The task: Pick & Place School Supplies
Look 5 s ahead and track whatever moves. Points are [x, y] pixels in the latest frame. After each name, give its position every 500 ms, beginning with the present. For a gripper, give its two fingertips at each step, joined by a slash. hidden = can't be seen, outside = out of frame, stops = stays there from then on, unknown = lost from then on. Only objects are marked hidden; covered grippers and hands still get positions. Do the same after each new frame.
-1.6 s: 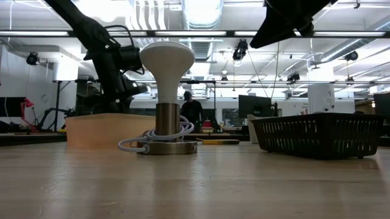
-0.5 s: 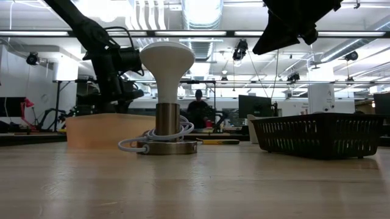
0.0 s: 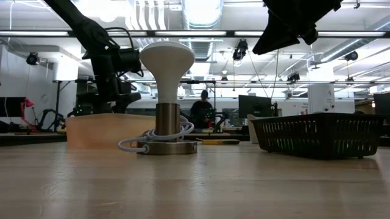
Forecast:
robot's left gripper: [109, 121]/[119, 122] [118, 118]/[128, 117] [161, 68]/[167, 58] [169, 61]/[173, 51] [190, 85]/[196, 74] [193, 108]/[200, 98] [189, 119]/[196, 112] [196, 107]/[202, 100] [197, 105]/[203, 97] [195, 109]/[201, 101] [188, 106]/[197, 101]
robot's right gripper: [254, 53]/[256, 54] [254, 53]/[256, 54] [250, 58]/[254, 60] [239, 78]/[242, 79] [243, 84]/[246, 85] [236, 78]/[239, 79] stops

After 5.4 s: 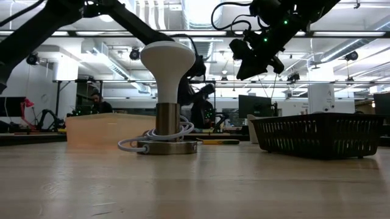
flat yellow pencil box: [218, 142] [218, 142] [219, 142] [222, 142] [222, 142] [219, 132] hidden hidden [127, 88] [126, 108] [118, 124]
robot's left gripper: [189, 124]/[198, 120] [189, 132]/[199, 128] [192, 137]/[202, 132] [196, 135]/[201, 133] [199, 135]/[199, 135] [201, 120]/[202, 120] [188, 84]/[188, 84] [154, 51]/[154, 51] [122, 60]/[122, 60] [119, 90]/[119, 90] [113, 107]/[113, 106]

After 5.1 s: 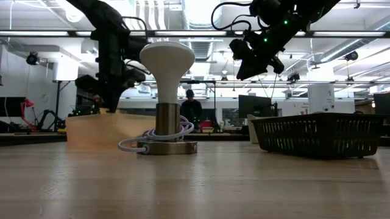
robot's left gripper: [110, 109]/[110, 109] [103, 120]/[105, 120] [104, 119]/[109, 119] [140, 88]/[146, 85] [183, 31]/[186, 26] [183, 14]/[184, 7] [149, 13]/[146, 4] [111, 33]/[102, 19] [107, 56]/[103, 46] stops

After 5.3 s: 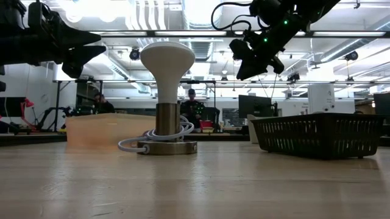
robot's right gripper: [236, 79]/[239, 79] [236, 73]/[238, 74] [261, 28]/[263, 30] [286, 43]/[287, 45] [304, 39]/[304, 43] [311, 37]/[309, 41] [319, 34]/[316, 39] [318, 43]/[314, 47] [315, 47]/[311, 51] [312, 60]/[309, 64] [312, 60]/[309, 64]

